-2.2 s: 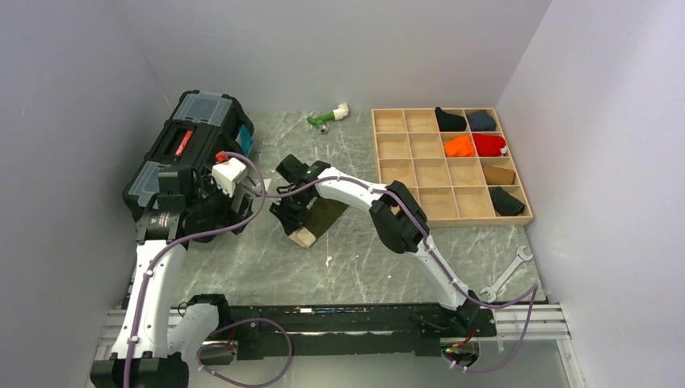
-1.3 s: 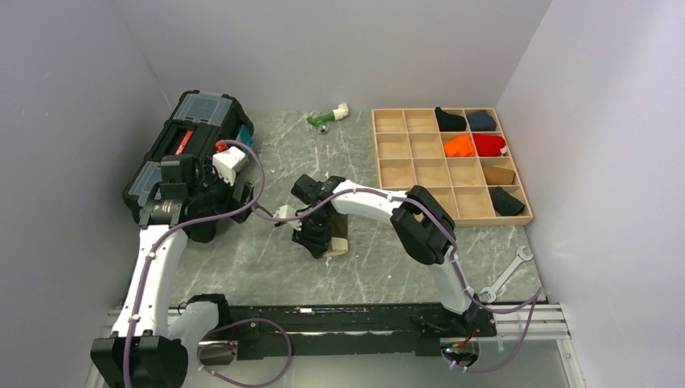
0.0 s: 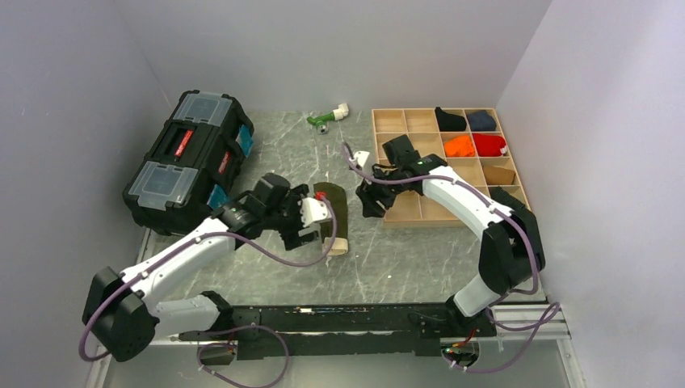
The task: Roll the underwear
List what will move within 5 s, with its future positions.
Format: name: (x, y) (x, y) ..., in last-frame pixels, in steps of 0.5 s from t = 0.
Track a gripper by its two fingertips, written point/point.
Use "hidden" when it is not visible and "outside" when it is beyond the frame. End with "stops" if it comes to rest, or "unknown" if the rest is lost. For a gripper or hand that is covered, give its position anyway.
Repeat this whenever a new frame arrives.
robot's left gripper: (304, 208)/(310, 238) (336, 226)/(334, 256) (336, 234)/(332, 261) (332, 239)/(329, 260) (332, 243)/(330, 256) (331, 249)/(330, 252) (329, 249)/(329, 249) (331, 244)/(331, 244) (333, 237)/(333, 237) stops
robot's right gripper: (364, 215)/(370, 200) (384, 207)/(392, 195) (382, 211)/(390, 199) (381, 213)/(389, 201) (381, 213)/(388, 202) (381, 215)/(388, 203) (380, 216)/(387, 206) (379, 215)/(385, 205) (378, 213)/(382, 201) (357, 235)/(359, 219) (348, 241)/(348, 223)

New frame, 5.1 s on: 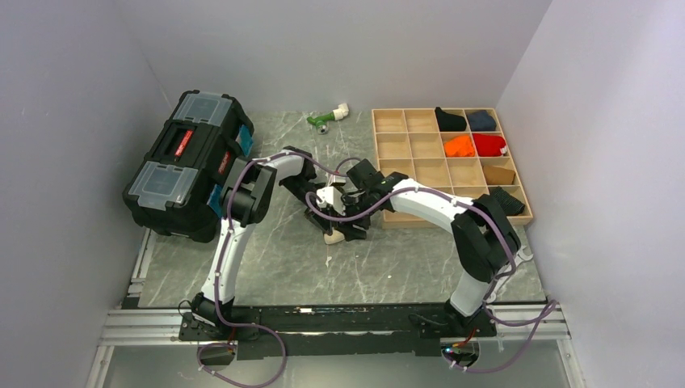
robot's left gripper: (333, 234)/(333, 234) (333, 234)/(333, 234) (332, 234)/(332, 234) (330, 233)/(331, 233) (320, 234)/(324, 235) (310, 225)/(315, 227) (289, 208)/(297, 215) (272, 205)/(283, 218) (265, 188)/(280, 207) (313, 210)/(318, 237) (332, 226)/(332, 251)
robot's right gripper: (346, 239)/(345, 221) (342, 241)/(341, 222) (340, 239)/(339, 234) stops

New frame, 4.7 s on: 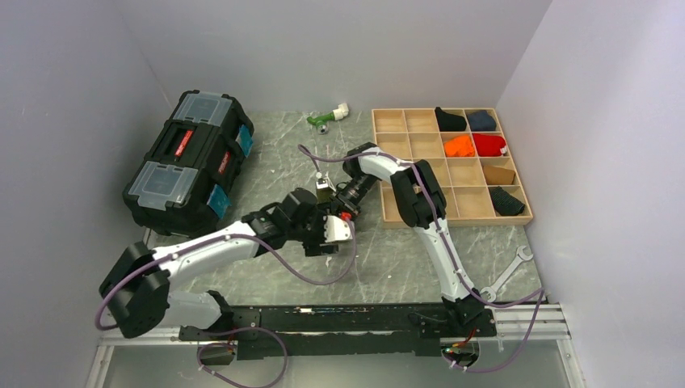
robot's left gripper: (329, 219)/(330, 246) (330, 226)/(329, 250) (330, 227)/(329, 246) (331, 229)/(330, 241) (329, 234)/(329, 236) (328, 235)/(328, 237) (326, 238)/(326, 239) (327, 235)/(327, 237) (332, 236)/(332, 236) stops
robot's right gripper: (338, 236)/(339, 236) (338, 237)/(338, 236) (338, 237)/(338, 236) (338, 237)/(338, 237) (338, 238)/(338, 237) (340, 231)/(343, 227) (365, 210)/(368, 205) (373, 211)/(377, 204) (373, 213)/(376, 203) (354, 232)/(355, 217) (347, 239)/(347, 223)

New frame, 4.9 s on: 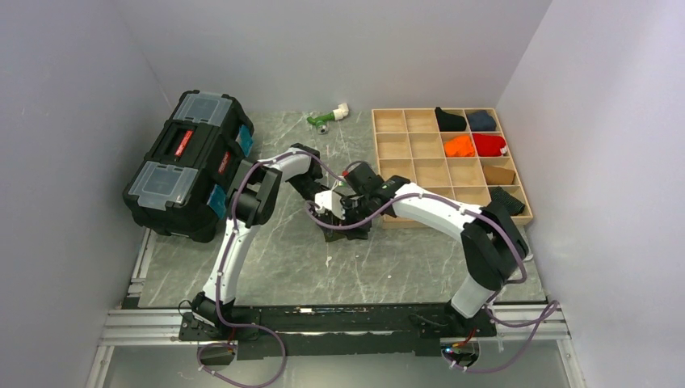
robot's left gripper: (333, 236)/(333, 236) (333, 236)/(333, 236) (333, 236)/(333, 236) (331, 237)/(332, 238) (324, 237)/(326, 238) (310, 232)/(312, 235) (284, 224)/(289, 228) (257, 217)/(267, 225) (259, 209)/(269, 224) (310, 221)/(313, 241) (325, 232)/(326, 252)
robot's right gripper: (348, 238)/(348, 222) (342, 242)/(340, 226) (340, 236)/(339, 229) (339, 236)/(339, 232) (339, 236)/(339, 232) (341, 240)/(340, 236) (341, 243)/(341, 240) stops

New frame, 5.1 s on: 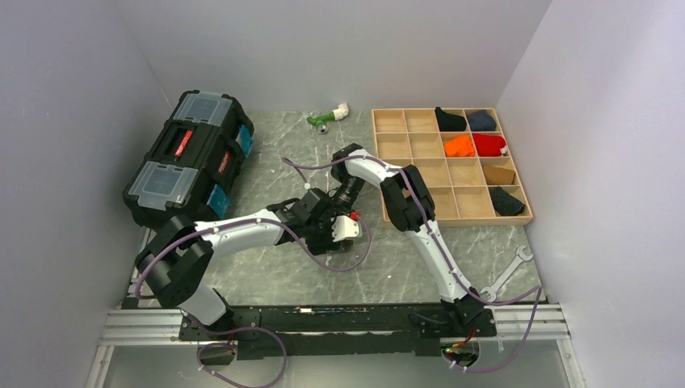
olive green underwear with beige waistband: (337, 224) (337, 224) (337, 224) (338, 224) (340, 224) (345, 223) (348, 223) (351, 223) (352, 227) (353, 234) (354, 234)
robot's left gripper: (327, 231)/(329, 250) (329, 233)/(330, 250) (329, 234)/(331, 248) (331, 236)/(333, 247) (333, 242)/(333, 242) (338, 242)/(338, 242) (344, 239)/(344, 240) (345, 239)/(345, 239) (345, 241)/(345, 241) (346, 250)/(346, 251) (346, 247)/(346, 248)
robot's right gripper: (337, 244)/(338, 243) (338, 244)/(338, 243) (338, 244)/(338, 243) (339, 244)/(339, 243) (341, 244)/(341, 243) (345, 241)/(347, 239) (351, 236)/(353, 234) (351, 234)/(354, 233) (353, 230)/(357, 227) (371, 198)/(374, 194) (385, 189)/(388, 183)

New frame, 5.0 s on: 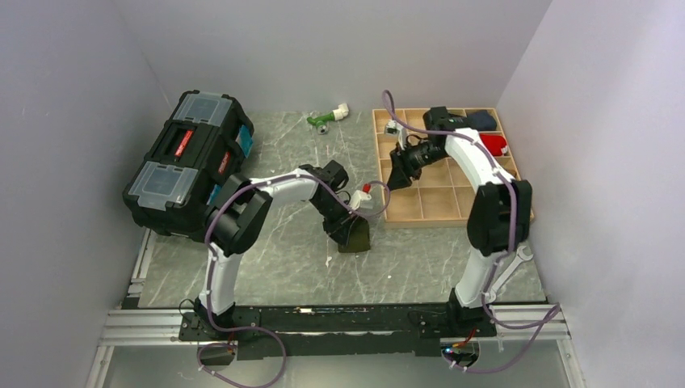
robot's left gripper: (346, 247)/(346, 247) (347, 246)/(347, 246) (347, 246)/(347, 246) (347, 246)/(347, 246) (346, 246)/(347, 246) (344, 246)/(345, 247) (333, 245)/(336, 247) (309, 235)/(312, 238) (279, 215)/(285, 221) (291, 212)/(296, 226) (335, 231)/(334, 251)
robot's right gripper: (386, 189)/(389, 183) (383, 216)/(388, 202) (364, 240)/(366, 222) (359, 250)/(358, 231) (356, 248)/(356, 237) (355, 246)/(354, 241) (354, 246)/(354, 242) (353, 247)/(352, 242) stops

